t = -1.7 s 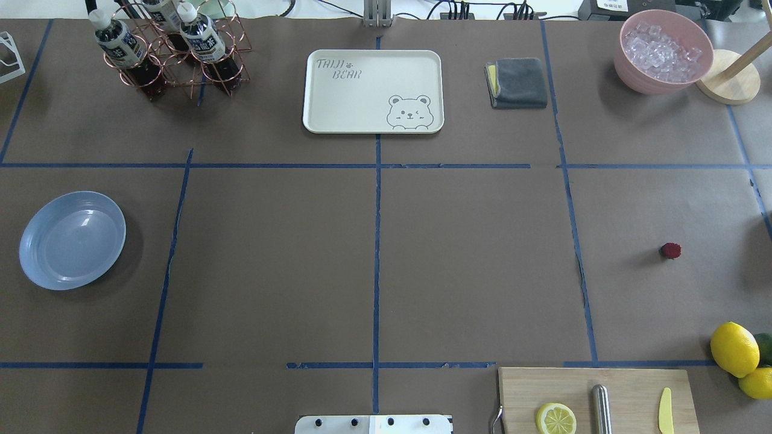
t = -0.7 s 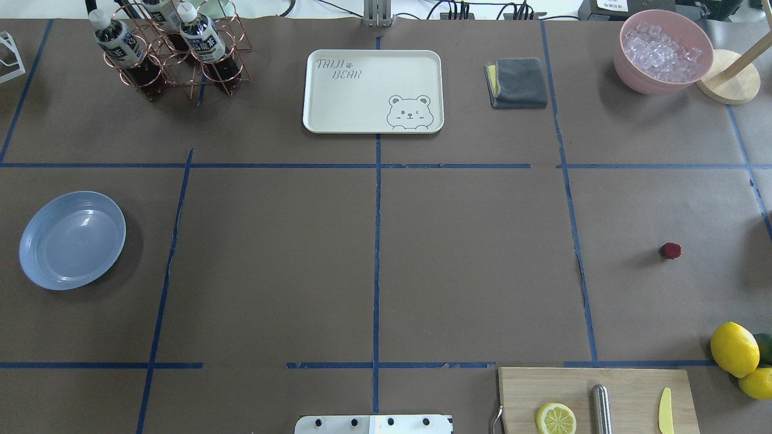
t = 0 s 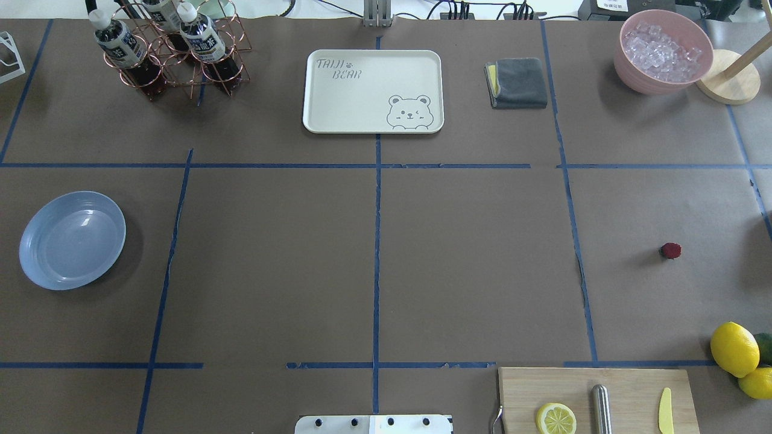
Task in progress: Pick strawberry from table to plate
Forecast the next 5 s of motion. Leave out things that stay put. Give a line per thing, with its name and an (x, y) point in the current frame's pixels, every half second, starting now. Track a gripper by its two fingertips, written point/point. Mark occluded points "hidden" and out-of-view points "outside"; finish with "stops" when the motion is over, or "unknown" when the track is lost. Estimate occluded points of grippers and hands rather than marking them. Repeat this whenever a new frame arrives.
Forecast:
blue plate: (72, 240) (72, 240) (72, 240) (72, 240) (72, 240) (73, 240) (84, 240) (137, 226) (257, 202) (346, 223) (361, 230)
robot's left gripper: outside outside outside/(8, 220) (10, 225)/(43, 234) (17, 229)/(46, 237) (24, 231)/(47, 238) (42, 230)/(47, 231) (94, 215)/(96, 215) (202, 196)/(204, 196) (295, 226)/(298, 226) (318, 236)/(320, 236)

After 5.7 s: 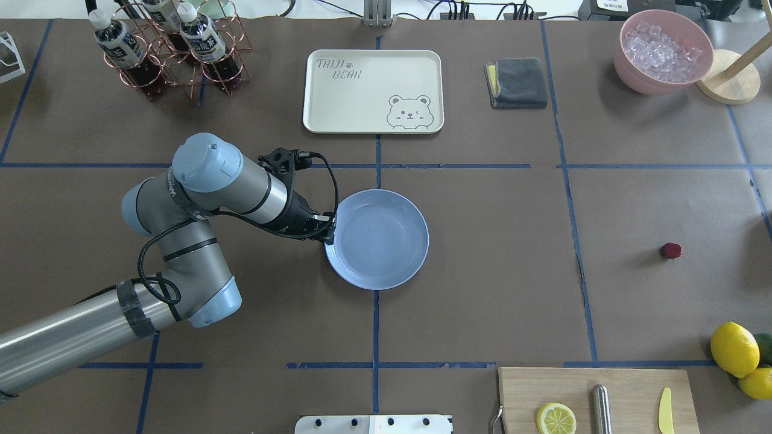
red strawberry: (671, 251) (671, 251) (671, 251) (671, 251) (671, 251) (671, 251) (669, 249) (659, 242) (586, 221) (467, 210) hidden
robot's left gripper: (329, 240)/(331, 239) (333, 241)/(336, 241) (321, 238)/(347, 236) (320, 230)/(351, 227) (319, 230)/(352, 226) (318, 230)/(350, 226) (318, 230)/(350, 226) (315, 228)/(348, 224) (283, 219)/(316, 214) (214, 192)/(247, 186) (163, 183)/(196, 180)
robot's right gripper: outside outside (770, 214)/outside (702, 222)/(744, 223) (656, 239)/(696, 241) (647, 251)/(686, 252) (653, 254)/(675, 254) (648, 248)/(661, 249) (580, 220)/(593, 224) (457, 208)/(471, 215) (374, 221)/(388, 228)

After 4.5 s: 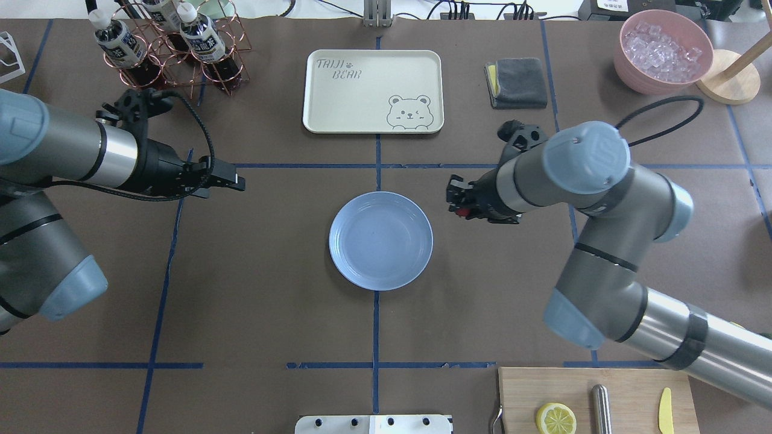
red strawberry: (462, 210) hidden hidden hidden hidden hidden hidden (381, 240) stops
robot's left gripper: (212, 192)/(245, 185) (163, 183)/(196, 180) (156, 182)/(191, 180) (156, 182)/(191, 179) (155, 182)/(190, 180) (155, 182)/(190, 179) (154, 182)/(190, 180) (145, 184)/(181, 183) (76, 172)/(113, 183) outside outside
robot's right gripper: (453, 209)/(467, 215) (373, 221)/(387, 228) (366, 236)/(380, 242) (370, 240)/(383, 246) (369, 240)/(383, 246) (371, 240)/(385, 247) (364, 232)/(399, 248) (385, 228)/(429, 247) (513, 223)/(564, 234) (661, 204)/(716, 205) outside

